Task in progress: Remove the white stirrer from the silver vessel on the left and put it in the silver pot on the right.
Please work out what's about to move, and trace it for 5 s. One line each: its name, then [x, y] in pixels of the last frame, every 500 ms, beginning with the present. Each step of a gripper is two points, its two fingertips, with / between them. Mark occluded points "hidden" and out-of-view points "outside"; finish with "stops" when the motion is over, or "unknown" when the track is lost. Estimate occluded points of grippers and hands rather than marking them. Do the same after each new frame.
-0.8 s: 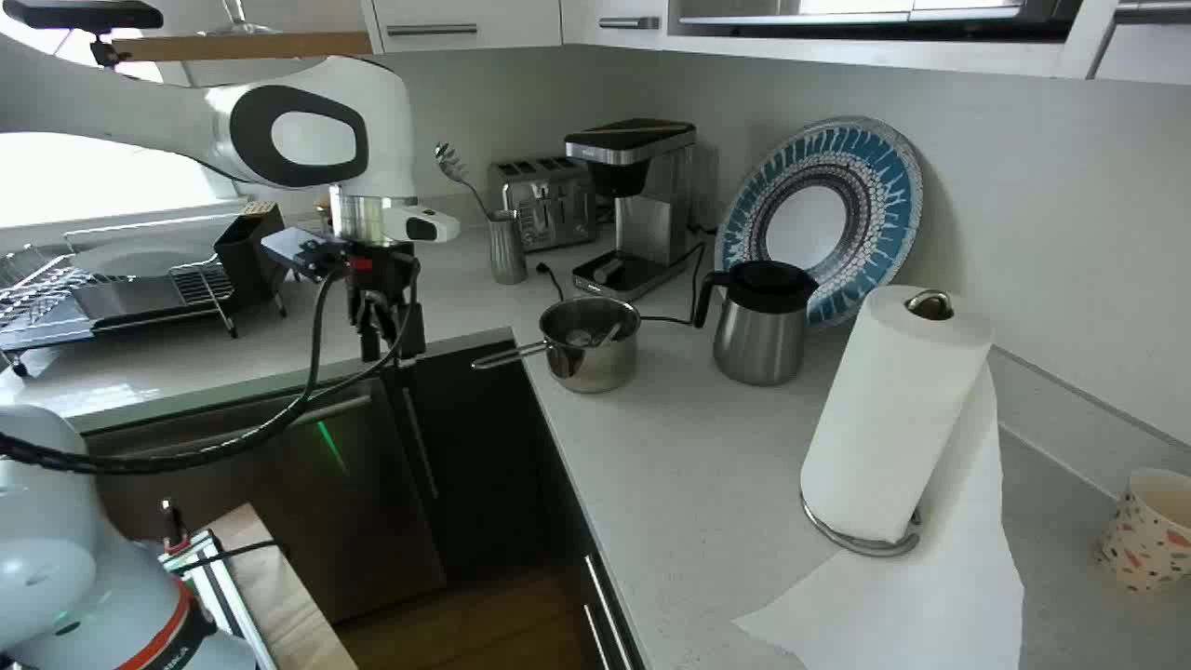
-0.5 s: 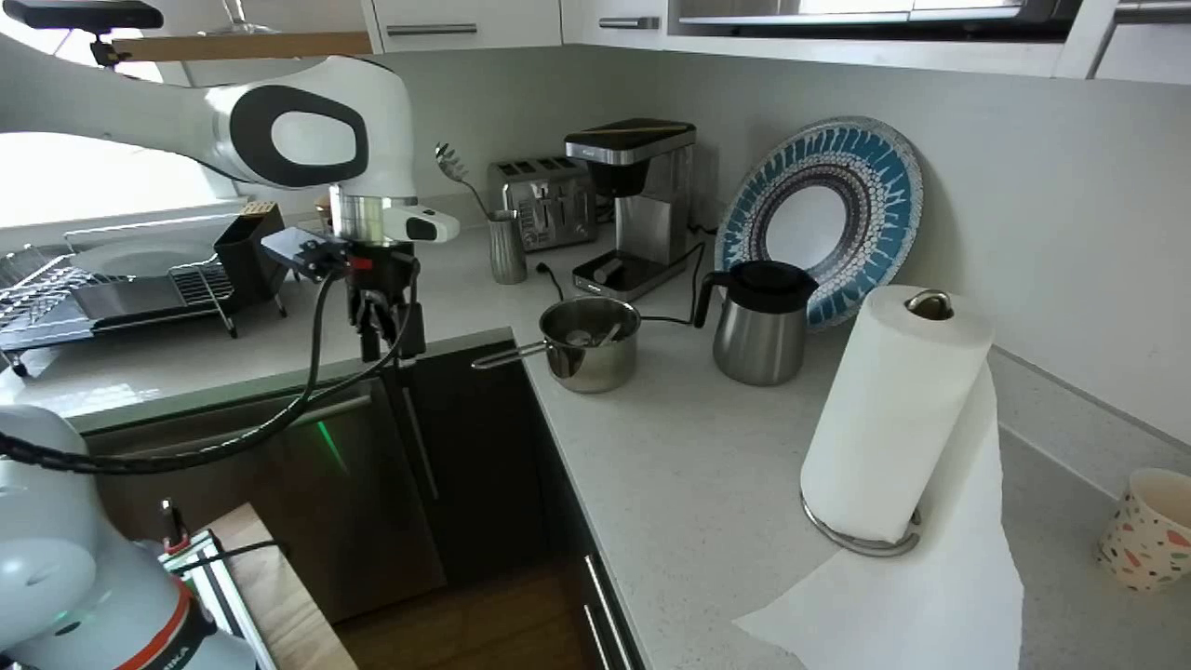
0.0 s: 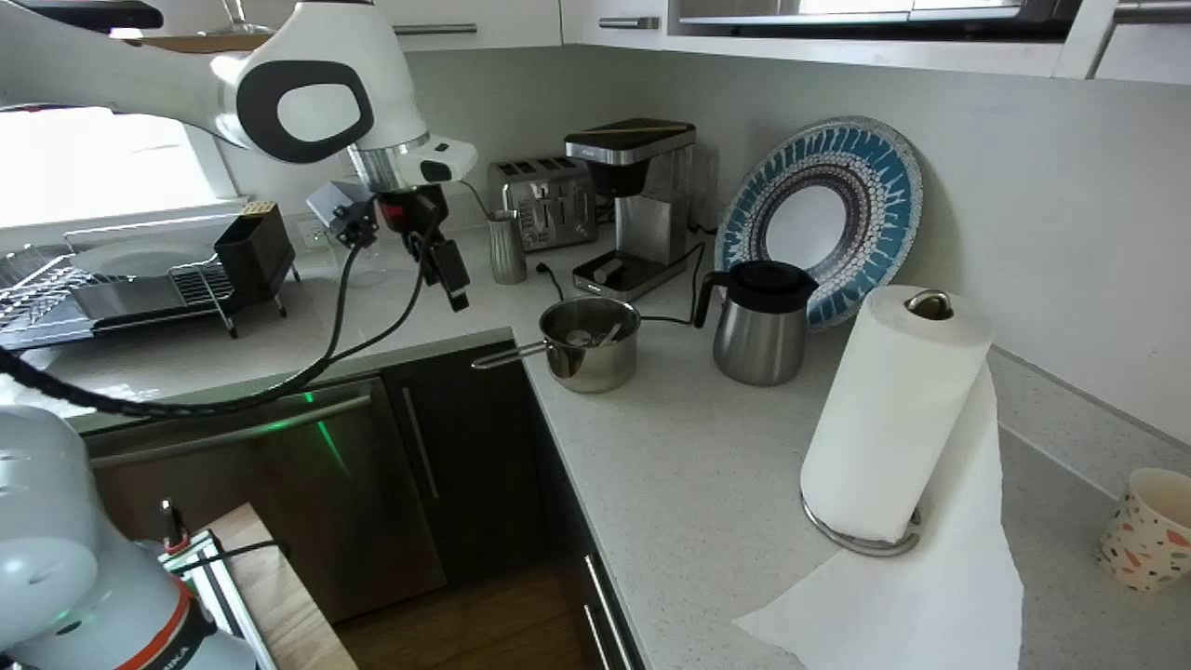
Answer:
white stirrer: [508, 227] [508, 227] [508, 227] [508, 227] [508, 227] [508, 227] [508, 227] [508, 227] [508, 225] [510, 213] [512, 201]
gripper: [461, 311]/[435, 288] [472, 215]/[439, 194] [471, 223]/[437, 205] [480, 246]/[441, 244] [490, 228]/[451, 238] [490, 212]/[453, 222] [490, 207]/[459, 218] [484, 201]/[462, 210] [486, 200]/[470, 207] [481, 198]/[478, 199] [483, 173]/[480, 174]

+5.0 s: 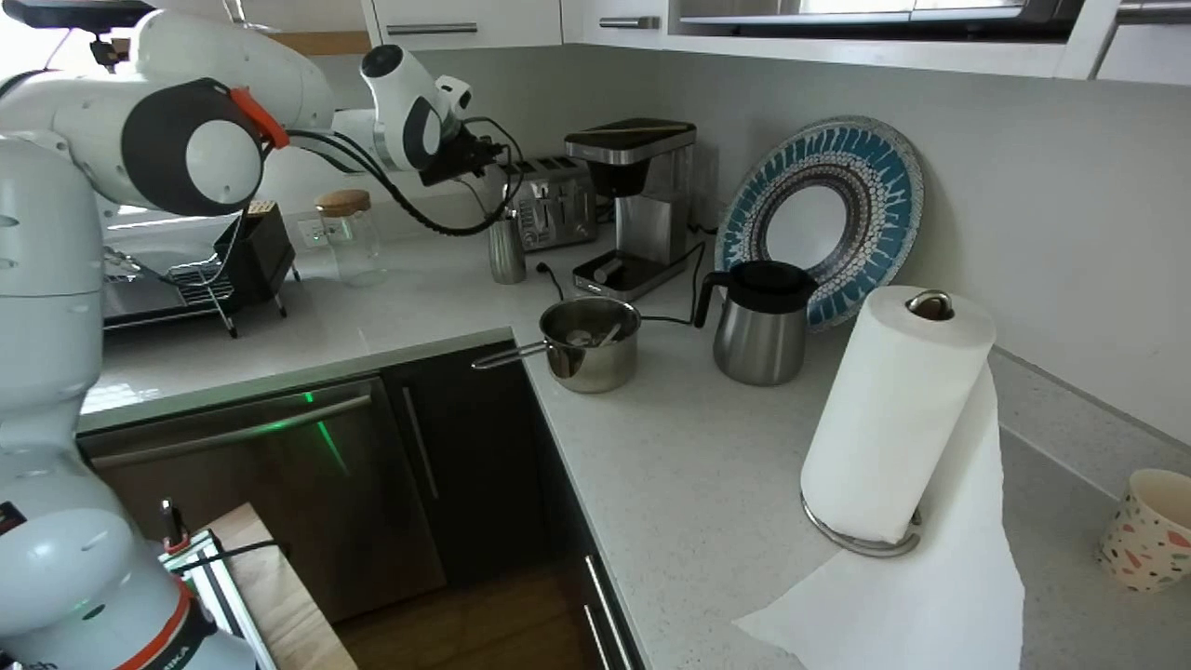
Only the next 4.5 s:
white stirrer: [512, 201] [507, 160] [498, 131] [539, 181] [568, 241] [558, 288] [556, 284] [570, 292] [578, 315] [575, 316]
gripper: [483, 173]/[480, 174] [466, 115]/[462, 115] [461, 85]/[458, 86] [512, 141]/[509, 143] [547, 183]/[545, 185] [530, 244]/[527, 246] [534, 225]/[532, 228] [538, 231]/[536, 234] [562, 266]/[558, 269] [560, 223]/[537, 236]

